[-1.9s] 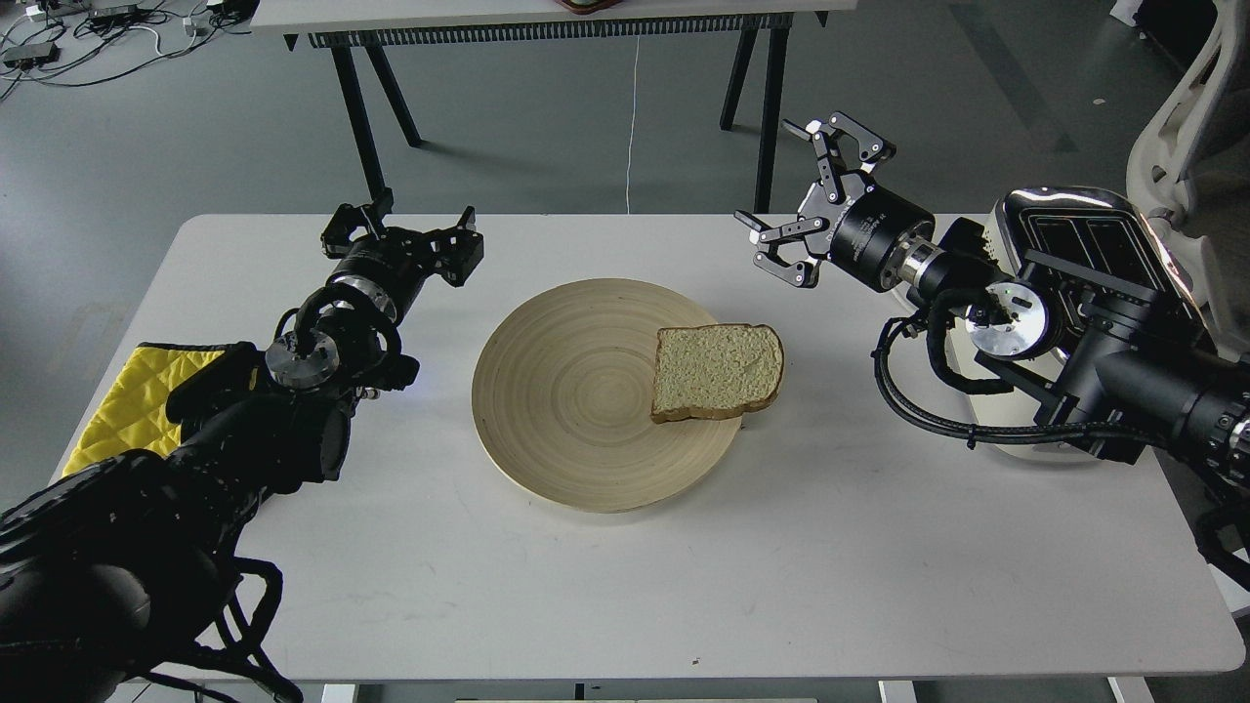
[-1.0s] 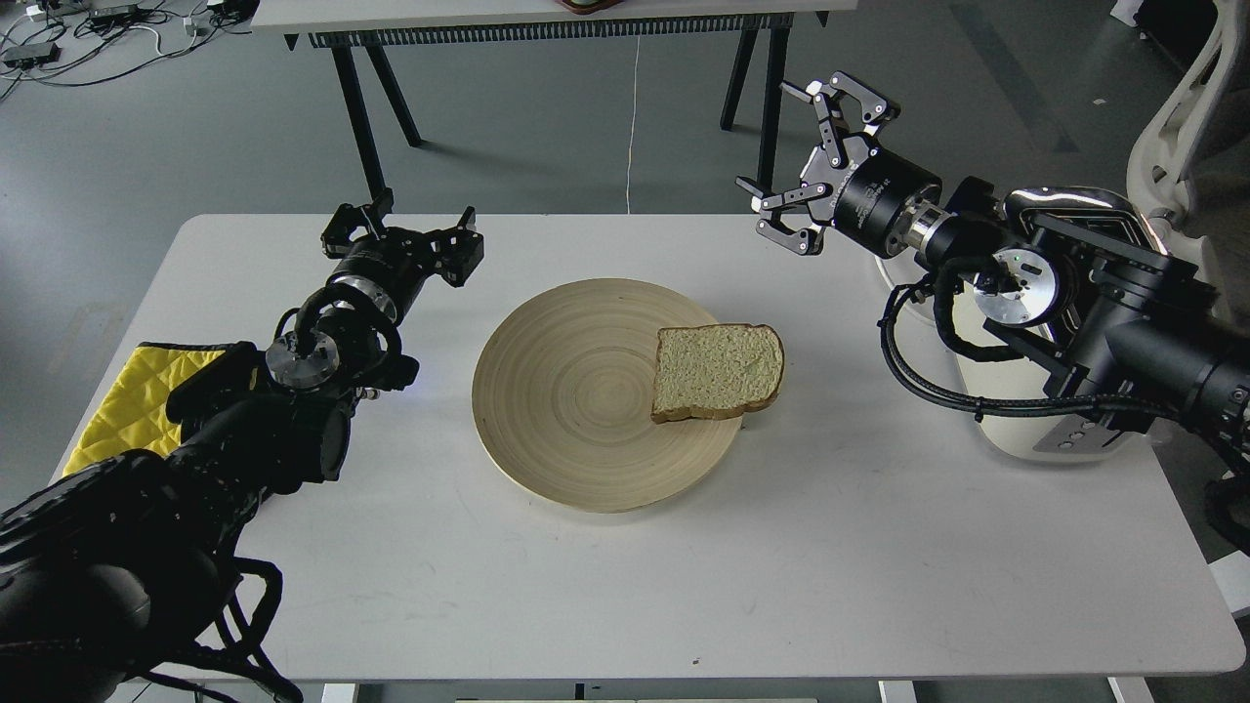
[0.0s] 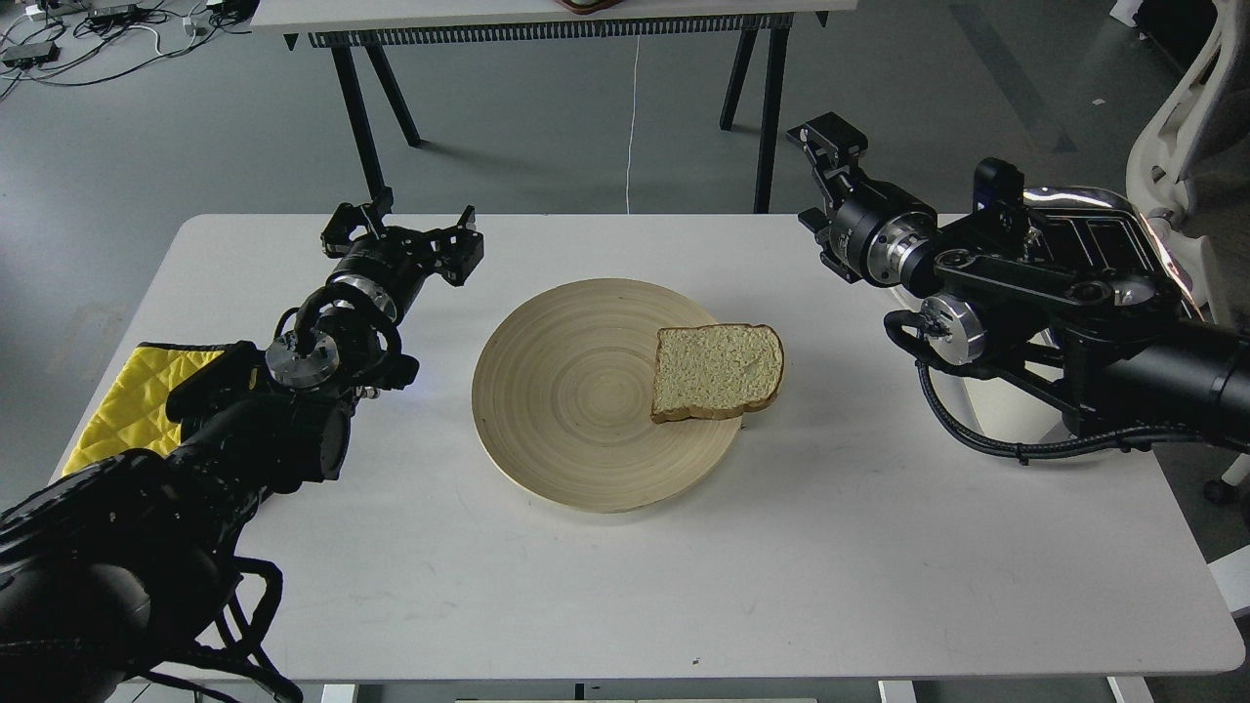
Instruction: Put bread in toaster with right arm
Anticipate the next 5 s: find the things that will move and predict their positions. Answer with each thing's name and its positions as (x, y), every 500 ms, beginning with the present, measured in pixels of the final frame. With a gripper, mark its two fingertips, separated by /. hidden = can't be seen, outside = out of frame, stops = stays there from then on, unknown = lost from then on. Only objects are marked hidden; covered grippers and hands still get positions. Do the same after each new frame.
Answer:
slice of bread: (717, 371) (717, 371) (717, 371) (717, 371) (717, 371) (717, 371) (716, 371) (711, 369) (699, 336) (686, 297) (804, 161)
robot's right gripper: (800, 136)/(811, 210) (822, 230)/(844, 293) (800, 292)/(828, 350) (770, 305)/(798, 357) (760, 323)/(785, 363) (760, 329)/(782, 363) (764, 336)/(775, 354) (763, 331)/(772, 346) (755, 306)/(762, 319) (735, 249)/(740, 259) (864, 72)/(869, 85)

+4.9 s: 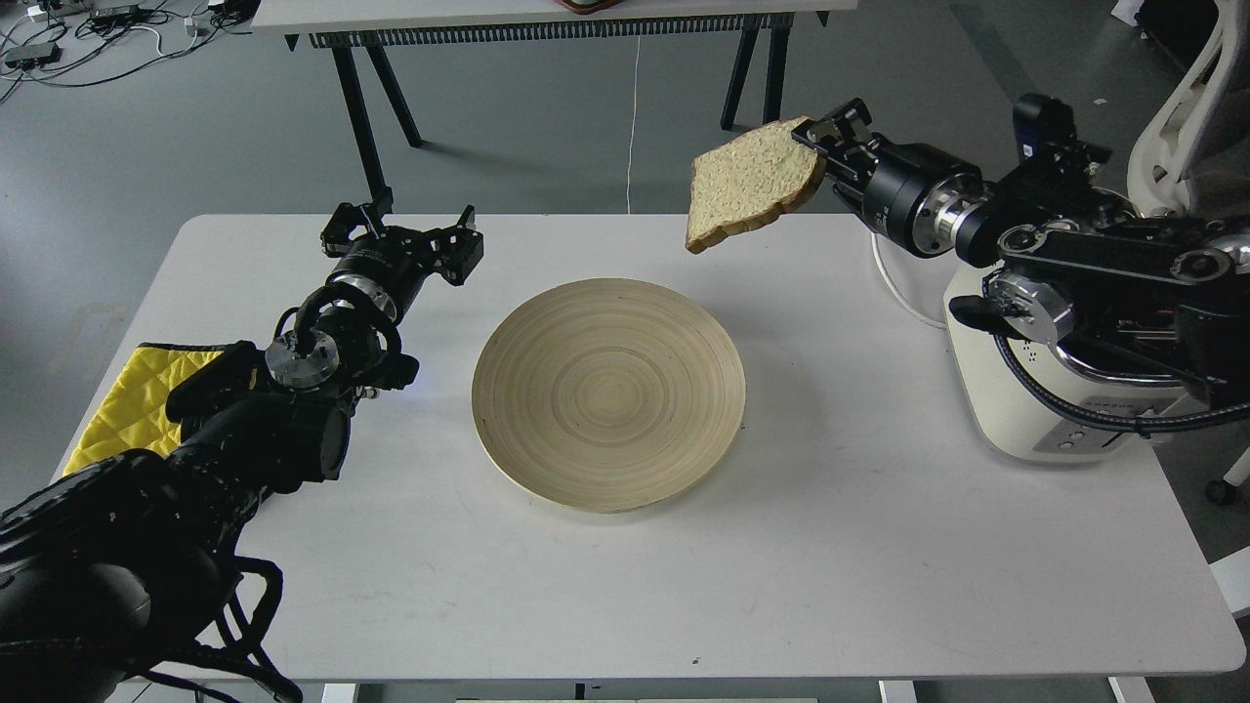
slice of bread: (752, 184) (1042, 59) (1161, 134) (1154, 159) (1147, 184) (1118, 183) (1133, 191) (1147, 198) (1147, 215) (1134, 245) (1109, 263)
robot's right gripper: (814, 121)/(818, 133) outside (1230, 62)/(1242, 71) (1242, 110)/outside (1214, 137)/(1227, 144) (1179, 113)/(1191, 120) (1186, 126)/(1197, 133) (1198, 126)/(1210, 134) (1212, 142)/(1225, 149) (1197, 181)/(1210, 188) (1151, 211)/(1175, 224)

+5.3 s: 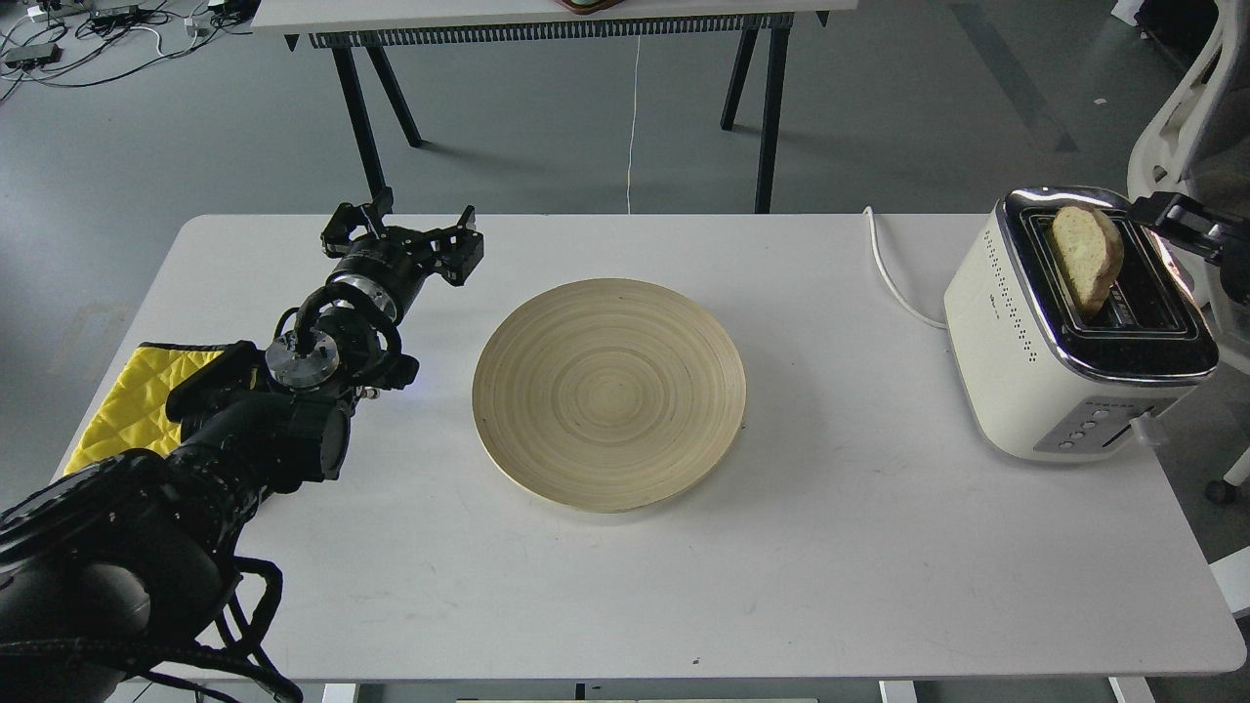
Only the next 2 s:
robot's right gripper: (1131, 198)/(1208, 237) (1085, 127)/(1141, 186) (942, 42)/(943, 137) (833, 88)/(799, 178) (810, 146)/(760, 225)

